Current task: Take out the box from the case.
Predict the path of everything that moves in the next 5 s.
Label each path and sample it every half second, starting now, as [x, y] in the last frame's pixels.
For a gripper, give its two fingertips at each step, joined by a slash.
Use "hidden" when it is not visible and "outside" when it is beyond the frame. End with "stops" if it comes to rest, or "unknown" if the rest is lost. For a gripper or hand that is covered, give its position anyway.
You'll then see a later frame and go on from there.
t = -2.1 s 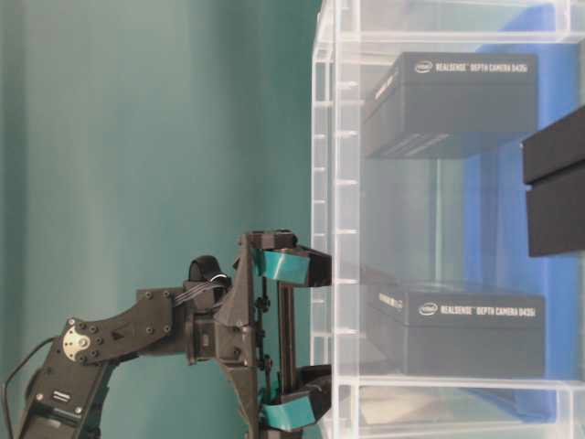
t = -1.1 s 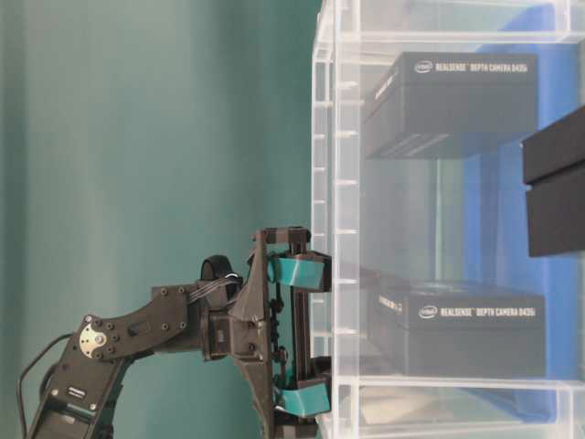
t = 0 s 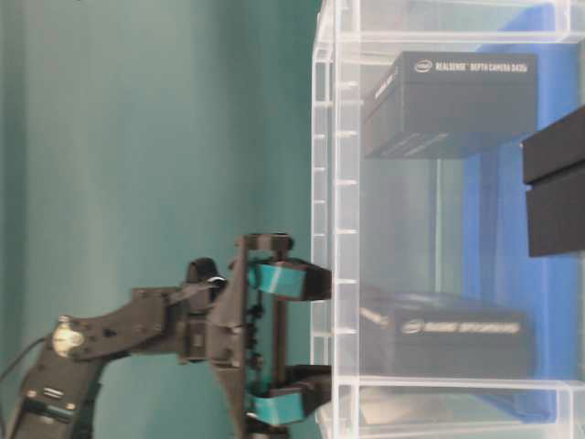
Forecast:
black RealSense camera box: [441, 336] [319, 338] [220, 347] [187, 353] [187, 355] [187, 360] [187, 375] [179, 408] [195, 435] [229, 437] hidden
robot's left gripper: [386, 357]/[384, 295] [271, 352]/[266, 289] [166, 375]/[158, 311] [161, 375]/[153, 310] [161, 375]/[153, 311] [161, 375]/[153, 311] [159, 397]/[152, 327] outside/[130, 370] outside outside outside

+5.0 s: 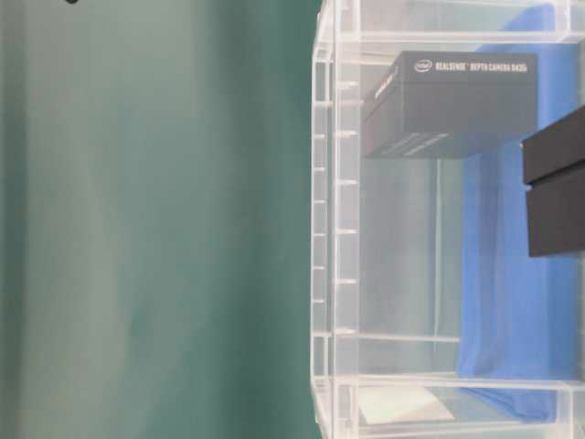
black RealSense camera box: hidden hidden [526, 434] [544, 434] [548, 434] stops
robot's left gripper: outside outside outside outside outside outside outside/[568, 422] outside outside outside outside

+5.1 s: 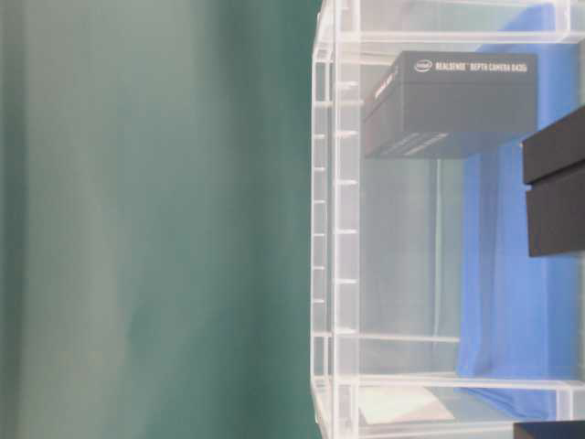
robot's right gripper: outside outside outside outside outside [269, 107]/[287, 15] [282, 168]/[300, 73] [282, 167]/[299, 72] [282, 167]/[299, 72] [284, 167]/[301, 72] [305, 164]/[318, 68]

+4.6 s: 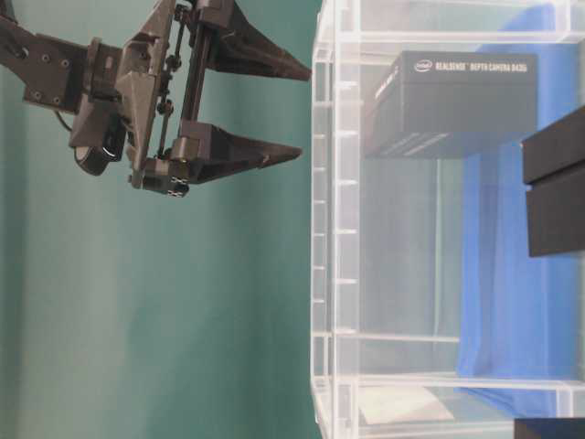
black RealSense camera box: [452, 105] [452, 105] [452, 105] [452, 105] [452, 107] [452, 107] [452, 106] [452, 106] [430, 102] [357, 98] [269, 95]
robot's right gripper: [285, 167]/[302, 72] [311, 164]/[323, 68] [331, 164]/[342, 69] [350, 166]/[360, 72] [377, 168]/[385, 75] [391, 169]/[402, 76] [391, 164]/[400, 96] [393, 161]/[399, 93] [377, 156]/[380, 87] [279, 146]/[284, 76] [205, 149]/[211, 79]

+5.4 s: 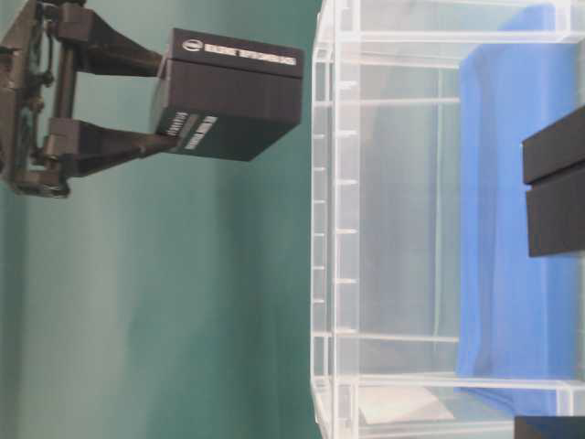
black RealSense camera box: [226, 94] [211, 91] [211, 91] [211, 91] [211, 91] [207, 77] [191, 53] [169, 25] [232, 18] [413, 14] [522, 11]
robot's right gripper: [163, 145]/[169, 74] [150, 143]/[157, 72] [150, 142]/[157, 72] [150, 142]/[157, 71] [150, 142]/[157, 71] [140, 138]/[146, 60] [108, 122]/[117, 25] [49, 55]/outside [133, 45]/outside [326, 24]/outside outside

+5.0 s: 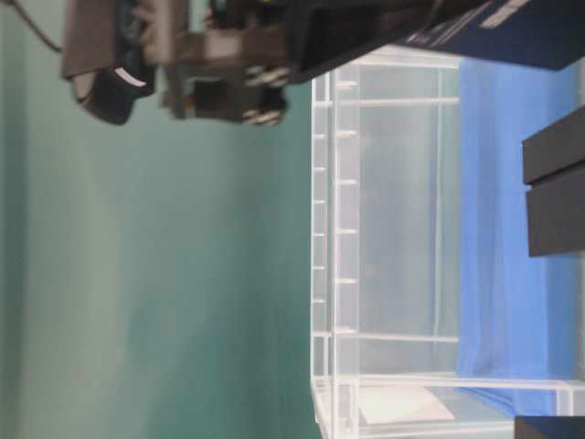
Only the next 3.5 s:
black RealSense camera box: [521, 11] [549, 9] [553, 9] stops
robot's right gripper: outside outside outside outside [539, 4]/outside [331, 25]/outside [269, 38]/outside outside

